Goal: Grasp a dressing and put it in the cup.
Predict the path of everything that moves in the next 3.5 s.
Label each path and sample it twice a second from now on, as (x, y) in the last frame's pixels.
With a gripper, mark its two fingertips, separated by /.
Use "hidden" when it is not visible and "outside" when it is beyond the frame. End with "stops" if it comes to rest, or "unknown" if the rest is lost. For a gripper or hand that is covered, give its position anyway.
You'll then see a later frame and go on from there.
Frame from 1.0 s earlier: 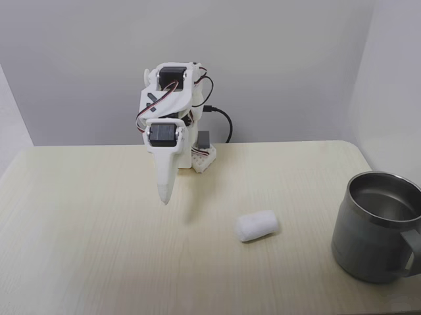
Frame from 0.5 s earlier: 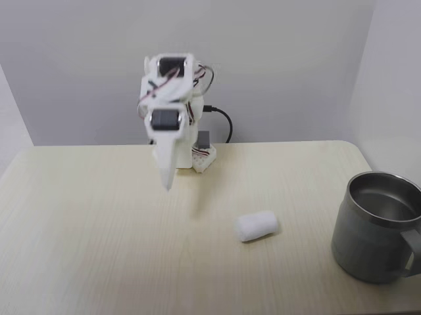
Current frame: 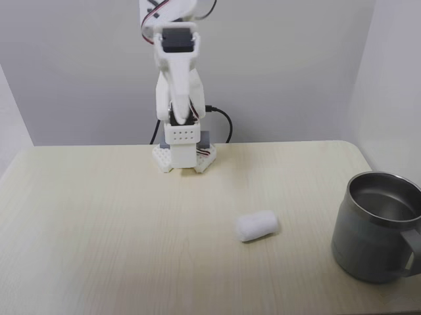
white gauze roll: (257, 226) (257, 226) (257, 226) (255, 224) (252, 201) (275, 156) (327, 141) (377, 169)
white robot gripper: (182, 124)/(182, 121) (236, 180)/(234, 175) (260, 220)/(243, 201) (265, 236)/(248, 217) (258, 209)/(251, 202) (291, 159)/(276, 161) (351, 139)/(329, 150) (389, 177)/(374, 176)

